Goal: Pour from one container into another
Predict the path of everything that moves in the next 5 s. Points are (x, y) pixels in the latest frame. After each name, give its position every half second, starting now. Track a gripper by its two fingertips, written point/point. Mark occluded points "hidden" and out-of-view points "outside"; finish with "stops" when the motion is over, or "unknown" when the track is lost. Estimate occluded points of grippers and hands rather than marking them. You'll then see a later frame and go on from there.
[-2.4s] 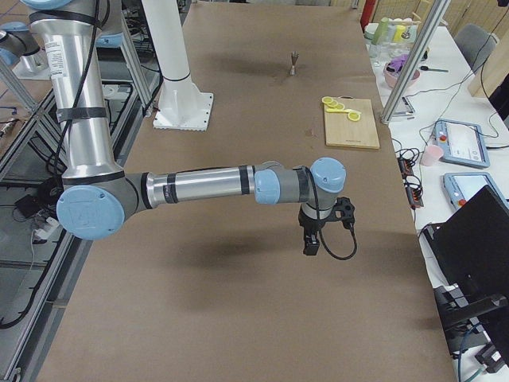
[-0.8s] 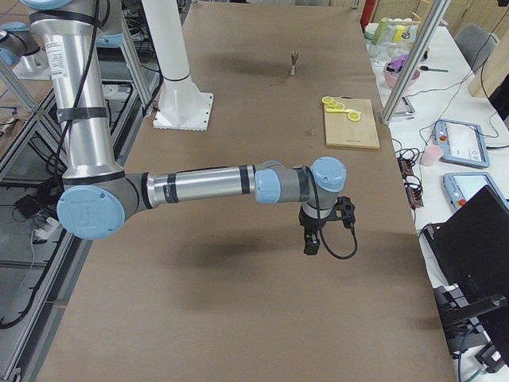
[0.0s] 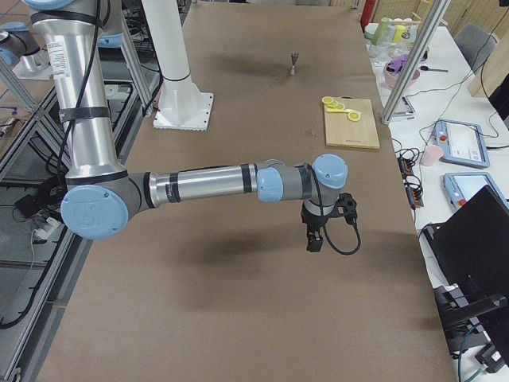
robot's left gripper: outside outside outside outside (298, 4)/(298, 10) (297, 14)/(297, 21) (293, 23)/(293, 31) (287, 28)/(287, 36) (281, 30)/(281, 40) (276, 37)/(276, 46) (276, 46)/(275, 55)
robot's right gripper: (306, 224)/(310, 249) (306, 226)/(313, 251) (306, 221)/(316, 245) (306, 216)/(321, 237) (307, 209)/(327, 226) (306, 210)/(329, 223) (304, 214)/(329, 222) (303, 201)/(328, 210) (303, 186)/(325, 198) (299, 179)/(320, 191) (294, 176)/(312, 189)

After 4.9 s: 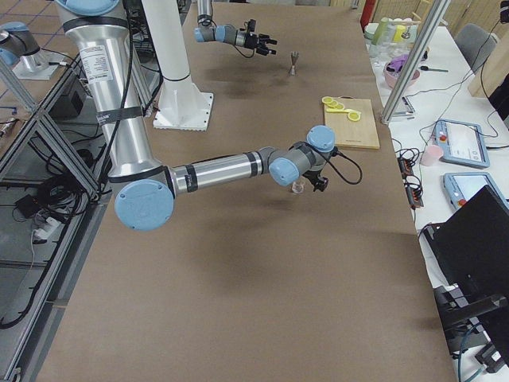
robot's left gripper: (276, 44)/(276, 53) (276, 51)/(275, 60) (276, 55)/(274, 64) (277, 55)/(276, 65) (278, 56)/(277, 66) (281, 58)/(281, 67) (285, 60)/(284, 69) (289, 60)/(289, 69) (294, 60)/(294, 69) stops
robot's right gripper: (296, 176)/(315, 189) (288, 176)/(306, 188) (284, 178)/(303, 189) (286, 183)/(305, 193) (293, 182)/(312, 191) (294, 181)/(313, 190) (293, 180)/(312, 189) (291, 179)/(310, 189) (290, 179)/(308, 188) (292, 181)/(305, 187) (292, 181)/(302, 186)

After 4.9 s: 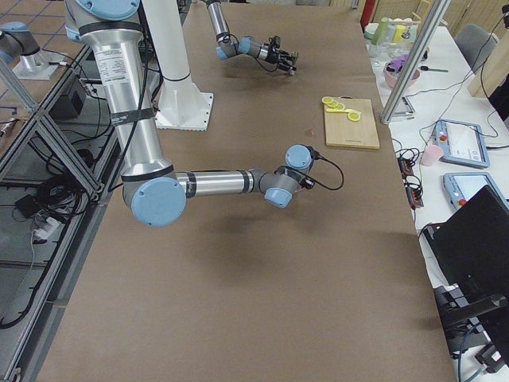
small clear glass cup: (297, 186) (299, 180) (300, 173) (303, 166) (307, 159) (311, 152) (312, 151) (313, 152) (314, 150) (312, 136) (310, 123)
steel jigger: (293, 64) (293, 64) (293, 64) (294, 64) (294, 64) (294, 64) (296, 67) (299, 70) (301, 72) hidden hidden
robot's left gripper: (295, 61)/(295, 70) (295, 62)/(295, 70) (295, 63)/(295, 69) (295, 63)/(295, 69) (296, 65)/(296, 68) (296, 65)/(296, 67) (298, 66)/(298, 68) (300, 70)/(300, 72) (304, 75)/(304, 78) (310, 82)/(310, 85) (315, 88)/(315, 91)
robot's right gripper: (292, 181)/(302, 186) (292, 179)/(303, 184) (295, 171)/(306, 176) (301, 158)/(311, 163) (305, 145)/(316, 149) (307, 147)/(318, 151) (306, 150)/(318, 155) (307, 152)/(318, 157) (310, 148)/(321, 153) (308, 135)/(319, 140) (304, 119)/(315, 123)

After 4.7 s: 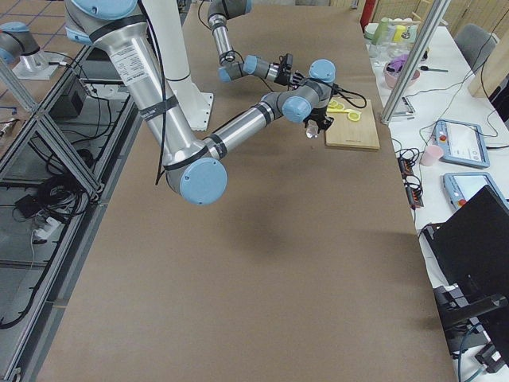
small clear glass cup: (312, 130) (309, 118) (305, 107) (308, 101) (316, 100) (325, 94) (332, 88) (328, 87) (325, 87) stops
robot's left gripper: (313, 86)/(313, 89) (317, 91)/(317, 94) (320, 97)/(320, 101) stops
robot's right gripper: (307, 127)/(318, 132) (300, 112)/(312, 116) (296, 101)/(309, 104) (299, 104)/(312, 106) (308, 102)/(321, 104) (320, 96)/(333, 97) (325, 90)/(338, 92) (321, 89)/(334, 91) (317, 88)/(329, 90) stops

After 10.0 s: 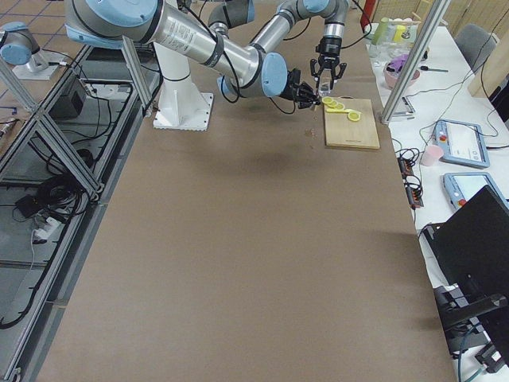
small clear glass cup: (324, 88) (325, 87) (326, 86) (327, 87) (330, 88) (333, 90) (334, 102) (333, 119) (332, 136) (326, 152) (321, 168)
steel jigger: (317, 99) (317, 99) (317, 99) (317, 99) (317, 99) (317, 99) (316, 98) (316, 97) (316, 96) (314, 90) (310, 81)
robot's left gripper: (320, 99)/(320, 103) (320, 99)/(320, 103) (320, 99)/(320, 103) (320, 99)/(320, 103) (321, 100)/(320, 103) (321, 100)/(320, 103) (321, 100)/(320, 103) (321, 99)/(320, 103) (320, 97)/(320, 100) (317, 91)/(316, 94) (313, 82)/(312, 85)
robot's right gripper: (317, 89)/(329, 91) (318, 90)/(330, 91) (319, 89)/(331, 91) (318, 88)/(330, 90) (318, 88)/(330, 89) (324, 93)/(336, 94) (334, 98)/(346, 99) (334, 116)/(347, 118) (326, 136)/(339, 138) (318, 150)/(332, 153) (313, 166)/(327, 169)

